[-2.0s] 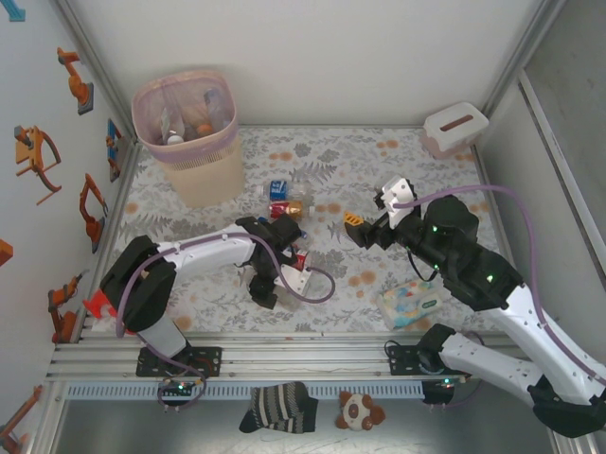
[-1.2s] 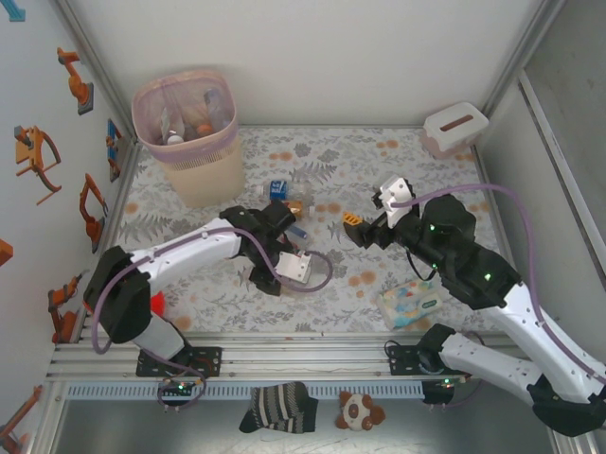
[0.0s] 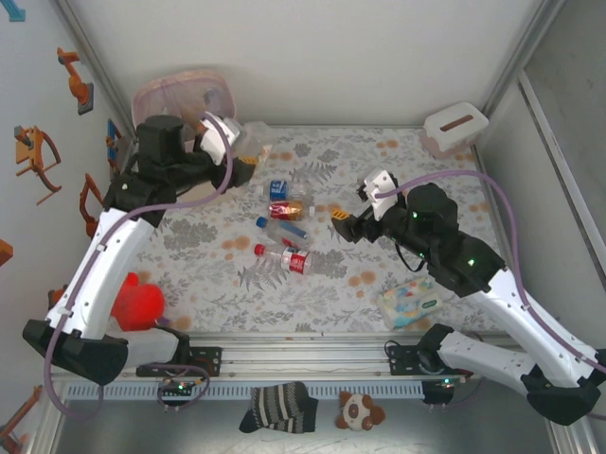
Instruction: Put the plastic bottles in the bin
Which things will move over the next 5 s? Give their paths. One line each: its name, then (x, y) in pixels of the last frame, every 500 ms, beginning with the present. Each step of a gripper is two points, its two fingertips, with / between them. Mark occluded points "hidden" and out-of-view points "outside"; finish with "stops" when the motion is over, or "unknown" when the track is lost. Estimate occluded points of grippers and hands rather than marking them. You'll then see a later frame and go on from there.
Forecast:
clear bottle with green cap: (247, 151) (198, 101) (187, 96) (182, 102) (180, 115) (182, 121) (174, 126) stops
robot's left gripper: (242, 145)/(255, 159) (187, 98)/(204, 99) (162, 86)/(174, 78) (181, 111)/(190, 102) (190, 121)/(201, 113) (192, 130)/(208, 118) (179, 116)/(197, 103) (190, 113)/(209, 105) (225, 152)/(241, 153) (263, 200)/(270, 221) (280, 228)/(276, 257)
robot's right gripper: (334, 208)/(362, 183) (332, 205)/(360, 180) (331, 205)/(359, 181) (332, 205)/(360, 181) (332, 205)/(360, 181) (333, 205)/(361, 181) (333, 205)/(361, 181) (331, 204)/(359, 181) (325, 211)/(352, 186) (321, 223)/(344, 195) (322, 223)/(344, 195)

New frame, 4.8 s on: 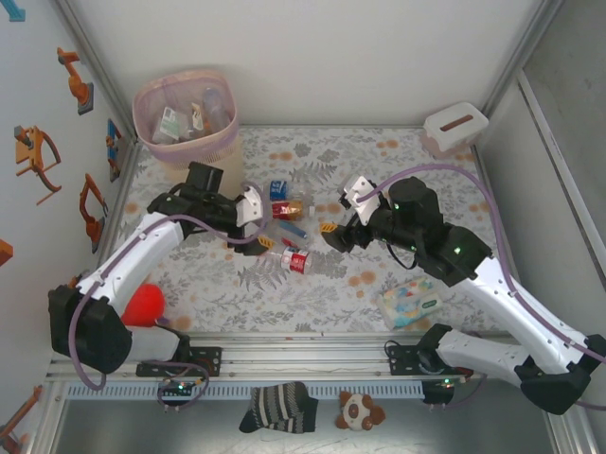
clear bottle with red label and red cap: (294, 259) (294, 259) (294, 260) (293, 264) (290, 266) (289, 261) (288, 249) (267, 197) (230, 139) (174, 99) (158, 92)
robot's left gripper: (271, 214)/(273, 242) (282, 235)/(275, 262) (288, 239)/(281, 263) (290, 248)/(282, 272) (291, 249)/(283, 274) (290, 253)/(284, 274) (289, 241)/(286, 259) (276, 195)/(281, 211) (228, 133)/(238, 140) (164, 91)/(175, 91) (146, 82)/(156, 78)
robot's right gripper: (322, 223)/(344, 195) (322, 223)/(344, 195) (325, 223)/(347, 194) (327, 223)/(350, 194) (330, 223)/(353, 193) (333, 222)/(356, 193) (333, 221)/(357, 192) (331, 222)/(355, 193) (328, 219)/(352, 191) (325, 218)/(349, 190) (323, 219)/(346, 191)

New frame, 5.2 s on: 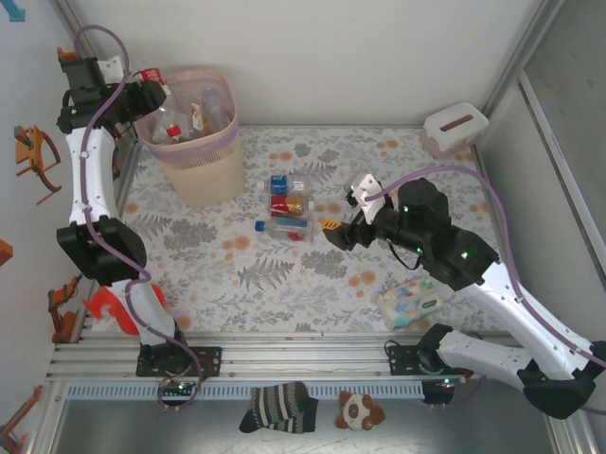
clear bottle with red label and red cap: (160, 96) (167, 112) (173, 121) (175, 124) (175, 126) (174, 128) (174, 128) (172, 128) stops
robot's left gripper: (153, 95)/(163, 90) (165, 120)/(177, 114) (163, 125)/(185, 119) (155, 108)/(179, 104) (185, 100)/(198, 98) (175, 117)/(187, 115) (174, 120)/(185, 118) (163, 118)/(174, 115) (163, 118)/(175, 116) (208, 160)/(221, 163) (264, 189)/(271, 208)

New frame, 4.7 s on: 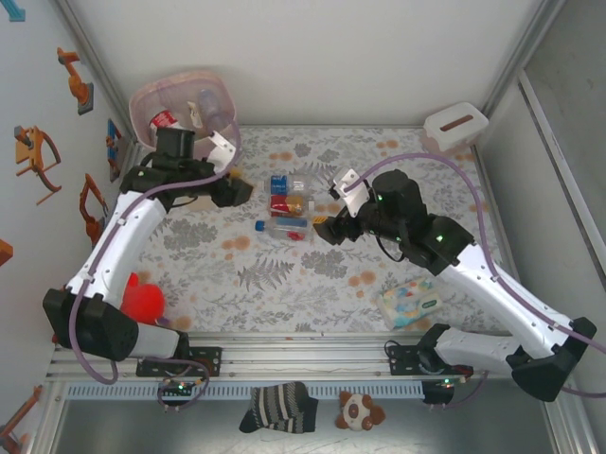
clear bottle with blue cap: (286, 228) (286, 228) (286, 228) (286, 230) (285, 232) (284, 230) (276, 196) (246, 136) (208, 98) (207, 105) (206, 113)
robot's left gripper: (239, 174)/(251, 186) (277, 200)/(281, 219) (291, 211)/(292, 231) (291, 218)/(292, 238) (290, 224)/(290, 242) (289, 225)/(289, 239) (282, 191)/(284, 206) (244, 128)/(253, 145) (204, 87)/(217, 100) (206, 100)/(219, 109) (200, 114)/(214, 125)
robot's right gripper: (315, 217)/(338, 192) (325, 215)/(350, 190) (335, 215)/(362, 189) (338, 215)/(364, 189) (338, 215)/(364, 189) (338, 215)/(365, 190) (338, 215)/(365, 189) (330, 214)/(356, 188) (327, 214)/(352, 188) stops

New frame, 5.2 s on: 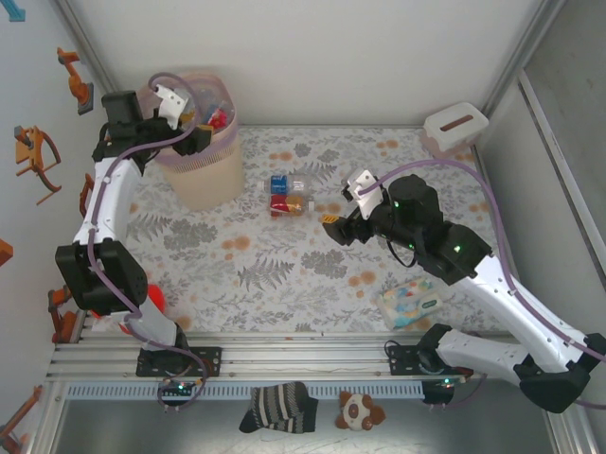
clear bottle with blue cap: (205, 115) (205, 122) (205, 125) (205, 127) (205, 128) (205, 128) (205, 128) hidden hidden hidden (206, 126)
robot's left gripper: (194, 114)/(212, 129) (194, 105)/(211, 116) (213, 84)/(224, 93) (222, 111)/(227, 115) (214, 116)/(218, 119) (183, 100)/(189, 103) (176, 124)/(181, 125) (181, 125)/(187, 126) (217, 116)/(224, 120) (275, 132)/(282, 139) (293, 172)/(299, 187)

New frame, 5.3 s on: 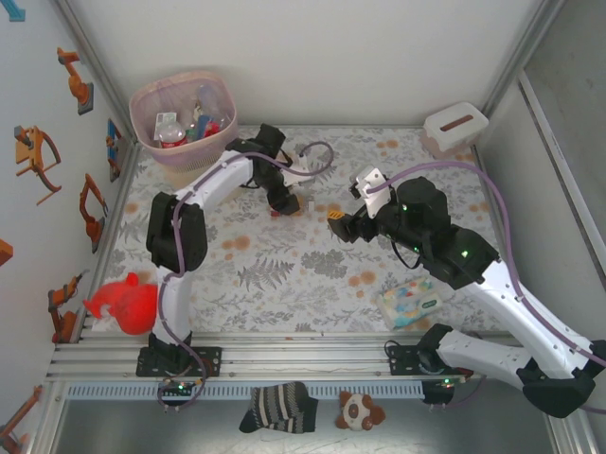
amber bottle with red-gold label and white cap: (291, 205) (291, 205) (292, 206) (293, 205) (294, 204) (291, 180) (281, 147) (244, 115) (189, 82) (171, 85) (164, 99)
robot's left gripper: (292, 188)/(297, 207) (290, 192)/(296, 214) (290, 195)/(296, 218) (291, 198)/(296, 216) (292, 200)/(297, 215) (294, 173)/(300, 189) (276, 137)/(286, 153) (240, 109)/(255, 122) (180, 80)/(198, 85) (136, 90)/(153, 86) (137, 105)/(158, 97)

